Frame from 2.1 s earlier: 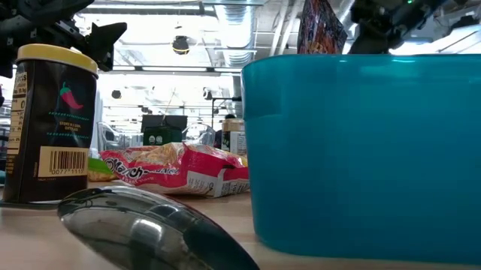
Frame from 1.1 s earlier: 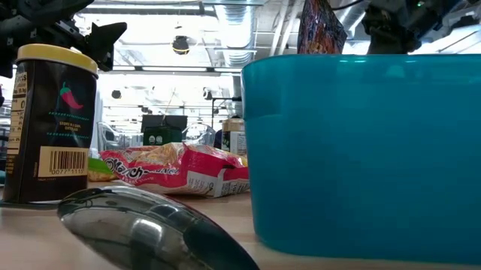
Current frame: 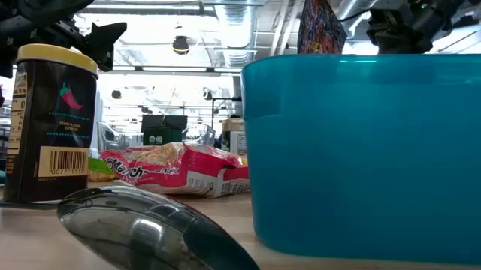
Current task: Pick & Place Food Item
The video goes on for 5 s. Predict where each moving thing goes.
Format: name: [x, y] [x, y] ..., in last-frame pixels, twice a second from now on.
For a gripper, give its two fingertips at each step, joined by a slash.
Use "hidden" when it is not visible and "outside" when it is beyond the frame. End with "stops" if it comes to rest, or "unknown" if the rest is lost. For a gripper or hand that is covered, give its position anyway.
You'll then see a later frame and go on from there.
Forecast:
robot's right gripper: [369, 83]/[373, 88] [388, 104]/[394, 108] [384, 105]/[390, 107] [354, 101]/[359, 103] [341, 100]/[346, 103] [337, 105]/[342, 108] [341, 134]/[346, 136] [353, 147]/[359, 149] [357, 143]/[363, 146] [364, 140]/[370, 144] [367, 152]/[375, 156]

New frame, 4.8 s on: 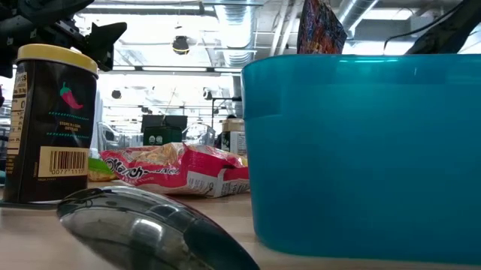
robot's right gripper: [367, 149]/[374, 153] [363, 149]/[378, 156] [353, 148]/[367, 158] [358, 152]/[371, 162] [353, 148]/[366, 158] [353, 147]/[364, 157] [358, 150]/[370, 160] [359, 154]/[371, 163] [355, 155]/[366, 162] [342, 138]/[350, 142] [357, 159]/[362, 158]

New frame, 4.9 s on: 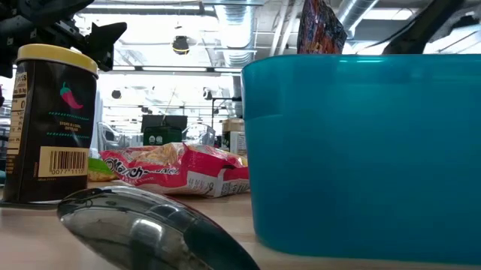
robot's right gripper: [360, 159]/[365, 159] [354, 166]/[358, 165] [354, 164]/[358, 163] [359, 164]/[364, 164] [352, 168]/[357, 168] [354, 168]/[358, 168] [351, 168]/[354, 168] [345, 170]/[351, 170] [346, 176]/[350, 176] [345, 165]/[345, 165] [339, 143]/[339, 143]

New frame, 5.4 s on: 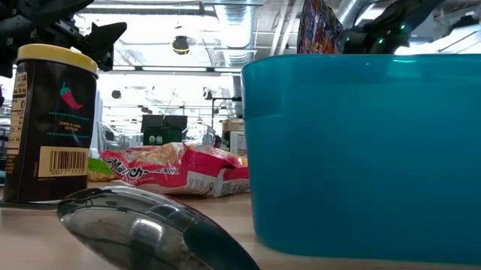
yellow ramen packet: hidden hidden hidden hidden hidden hidden [268, 74] [265, 74] [263, 67] [261, 63] [253, 49]
robot's left gripper: [126, 27]/[95, 1] [126, 27]/[95, 1] [126, 27]/[95, 1] [126, 27]/[95, 1] [126, 27]/[95, 1] [126, 27]/[95, 1] [126, 27]/[95, 1] [126, 27]/[95, 1] [126, 27]/[95, 1] [126, 27]/[95, 1] outside
robot's right gripper: [344, 117]/[344, 117] [345, 91]/[345, 91] [328, 71]/[328, 71] [313, 70]/[313, 70] [301, 61]/[301, 61] [298, 57]/[298, 57] [288, 59]/[288, 59] [273, 54]/[273, 54] [271, 49]/[271, 49] [270, 46]/[270, 46] [265, 30]/[265, 30]

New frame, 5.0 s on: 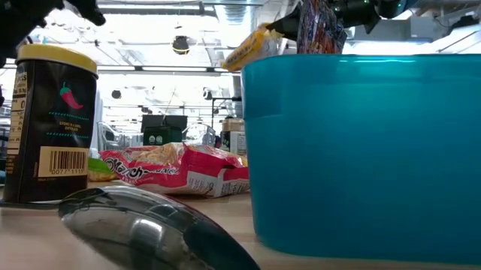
yellow ramen packet: [253, 49] [249, 44] [247, 38] [241, 35] [236, 32] [232, 30] [226, 33] [224, 33] [227, 31] [228, 31] [227, 39]
robot's left gripper: outside [135, 19]/outside [175, 50]/[177, 26] [196, 56]/[195, 32] [206, 59]/[204, 35] [206, 53]/[203, 27] [206, 53]/[203, 31] [206, 50]/[204, 35] [205, 47]/[204, 38] [205, 43]/[205, 43] [204, 45]/[204, 45]
robot's right gripper: [265, 30]/[265, 30] [264, 26]/[264, 26] [264, 18]/[264, 18] [262, 8]/[262, 8] [254, 12]/[254, 12] [252, 10]/[252, 10] [240, 18]/[240, 18] [239, 13]/[239, 13] [239, 13]/[239, 13] [239, 14]/[239, 14] [244, 27]/[243, 30]

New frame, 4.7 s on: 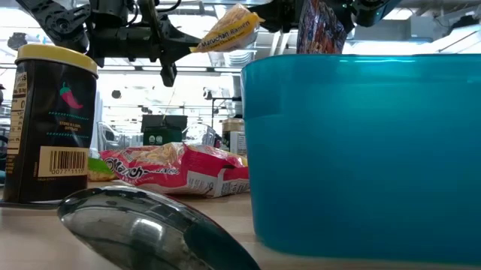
yellow ramen packet: [228, 31] [227, 45] [205, 73] [182, 75] [163, 90] [150, 111] [139, 125] [129, 134] [125, 137] stops
robot's left gripper: [204, 43]/[204, 43] [203, 47]/[203, 47] [200, 43]/[200, 43] [181, 43]/[181, 43] [163, 63]/[163, 63] [152, 88]/[152, 88] [140, 100]/[140, 100] [131, 110]/[131, 110] [128, 113]/[128, 112] [127, 112]/[129, 112] [123, 111]/[130, 110]
robot's right gripper: [240, 15]/[239, 16] [251, 28]/[249, 31] [263, 35]/[262, 41] [266, 43]/[264, 48] [267, 45]/[265, 50] [268, 47]/[266, 52] [270, 51]/[268, 56] [271, 54]/[270, 59] stops

